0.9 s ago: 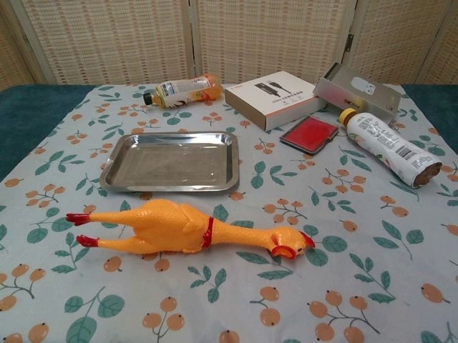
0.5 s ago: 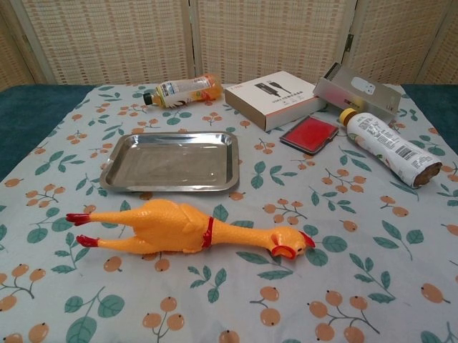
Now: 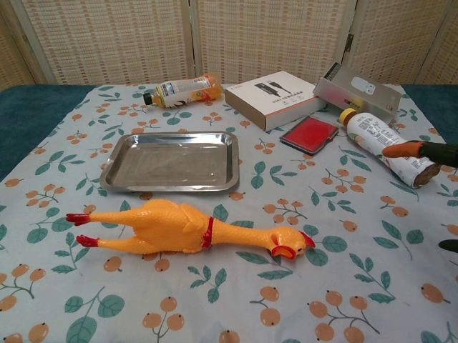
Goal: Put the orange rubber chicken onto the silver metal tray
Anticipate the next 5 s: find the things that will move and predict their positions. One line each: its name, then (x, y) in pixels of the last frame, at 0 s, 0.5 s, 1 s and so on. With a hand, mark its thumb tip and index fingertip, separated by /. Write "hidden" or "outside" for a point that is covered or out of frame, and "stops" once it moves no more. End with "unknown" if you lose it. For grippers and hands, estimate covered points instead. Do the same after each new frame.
orange rubber chicken: (185, 230) (185, 230) (185, 230) (186, 227) (190, 218) (184, 188) (154, 175) (127, 172) (119, 169) (112, 173) (113, 181)
left robot hand: outside outside outside outside outside outside (37, 207)/(80, 126) (73, 207)/(111, 134) (98, 204)/(130, 138) (97, 194)/(122, 138) (103, 204)/(113, 161)
right robot hand: (440, 244)/(384, 152) (335, 255)/(297, 190) (257, 262)/(234, 218) (240, 252)/(231, 218) (237, 228)/(236, 203) (231, 200)/(234, 176) (202, 191)/(208, 168) (172, 188)/(179, 163) (151, 184)/(161, 158) (154, 190)/(163, 164) (155, 184)/(161, 159)

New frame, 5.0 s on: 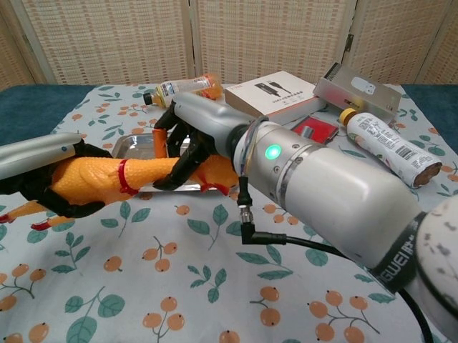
orange rubber chicken: (113, 181) (117, 182) (124, 185) (129, 185) (130, 179) (135, 177) (157, 160) (181, 140) (176, 149) (171, 155) (167, 160)
silver metal tray: (172, 162) (172, 162) (172, 162) (172, 162) (172, 162) (172, 162) (172, 162) (172, 162) (169, 163) (158, 165) (151, 166)
left robot hand: (103, 204)/(113, 161) (108, 206)/(117, 161) (109, 215)/(131, 161) (111, 215)/(142, 160) (117, 197)/(134, 157) (116, 197)/(136, 150) (86, 172)/(121, 105) (7, 145)/(41, 80) (0, 149)/(22, 86) (0, 150)/(19, 86) (0, 150)/(18, 86)
right robot hand: (155, 184)/(161, 159) (155, 188)/(164, 159) (159, 190)/(168, 160) (165, 190)/(174, 160) (168, 188)/(177, 158) (175, 186)/(183, 157) (197, 174)/(207, 147) (216, 156)/(226, 133) (208, 162)/(214, 140) (196, 165)/(195, 131) (191, 165)/(186, 109)

